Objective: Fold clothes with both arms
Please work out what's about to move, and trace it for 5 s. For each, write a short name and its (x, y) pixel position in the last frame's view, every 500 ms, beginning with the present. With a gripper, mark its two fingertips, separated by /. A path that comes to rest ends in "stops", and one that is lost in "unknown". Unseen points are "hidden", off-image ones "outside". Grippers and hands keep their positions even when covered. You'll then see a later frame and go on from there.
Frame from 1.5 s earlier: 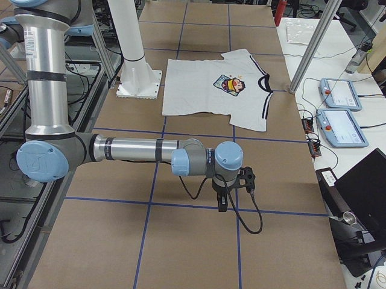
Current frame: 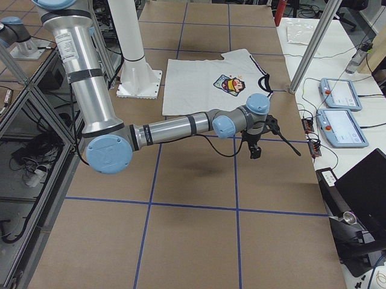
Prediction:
robot's left gripper: outside outside outside stops
robot's right gripper: (244, 141)/(252, 157) (255, 127)/(262, 140) (259, 115)/(266, 127) (260, 118)/(266, 129) (262, 124)/(267, 133) (260, 126)/(264, 133) (261, 126)/(264, 131) (262, 124)/(265, 129) (262, 125)/(265, 129) (264, 127)/(264, 128) (264, 128)/(265, 129)

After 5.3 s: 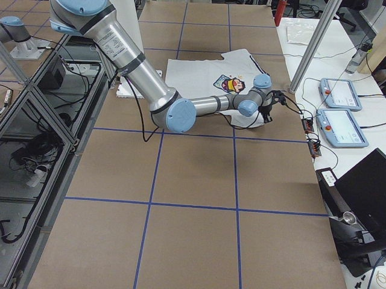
robot's left gripper: outside outside/(234, 0) outside/(234, 0) outside outside outside outside (238, 13)/(238, 17) (245, 31)/(247, 35) (246, 40)/(248, 45) (242, 48)/(243, 53)
robot's right gripper: (265, 123)/(265, 123) (261, 110)/(261, 110) (252, 102)/(252, 102) (259, 98)/(259, 98) (260, 98)/(261, 98) (260, 99)/(260, 99) (259, 90)/(260, 96) (251, 84)/(253, 95) (242, 89)/(243, 101) (237, 93)/(238, 105) (236, 93)/(237, 105)

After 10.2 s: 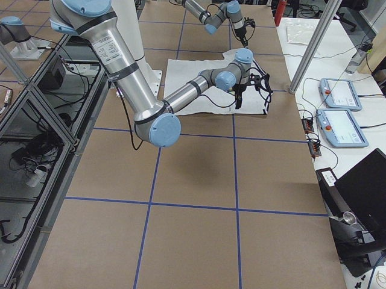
robot's left gripper: (246, 50)/(246, 51) (248, 57)/(248, 57) (252, 63)/(253, 63) (252, 65)/(252, 66) (249, 62)/(253, 66) (240, 55)/(244, 60) (230, 47)/(233, 51) (219, 41)/(220, 45) (216, 41)/(216, 45) (213, 38)/(213, 41) (211, 38)/(211, 41)
robot's right gripper: (236, 96)/(237, 108) (236, 98)/(237, 110) (236, 99)/(237, 111) (236, 100)/(237, 112) (236, 100)/(237, 112) (235, 100)/(236, 112) (230, 98)/(231, 110) (217, 96)/(217, 108) (203, 98)/(202, 110) (188, 97)/(187, 108) (176, 98)/(174, 109)

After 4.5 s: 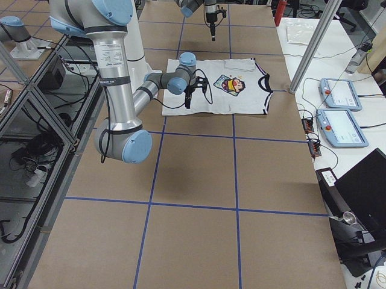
robot's right gripper: (188, 97)/(187, 108) (176, 98)/(174, 109) (171, 106)/(168, 118) (168, 108)/(166, 120) (167, 106)/(165, 117) (168, 107)/(165, 118) (168, 109)/(166, 116) (167, 109)/(166, 116) (167, 110)/(166, 115) stops

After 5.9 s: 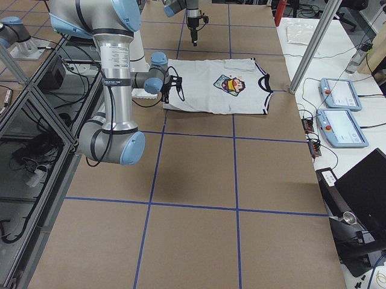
robot's left gripper: (195, 44)/(196, 46) (177, 53)/(179, 57) (170, 56)/(173, 61) (169, 57)/(171, 62) (169, 58)/(171, 62) (169, 59)/(171, 62) (170, 60)/(170, 61) (170, 61)/(170, 61) (170, 59)/(170, 59) (168, 54)/(168, 54) (164, 47)/(164, 48)
robot's right gripper: (167, 103)/(167, 103) (167, 101)/(167, 101) (167, 100)/(167, 101) (167, 101)/(167, 101) (167, 101)/(167, 101) (167, 101)/(167, 101) (167, 100)/(167, 101) (167, 100)/(167, 100) (167, 97)/(167, 97) (162, 94)/(161, 94) (156, 93)/(156, 93)

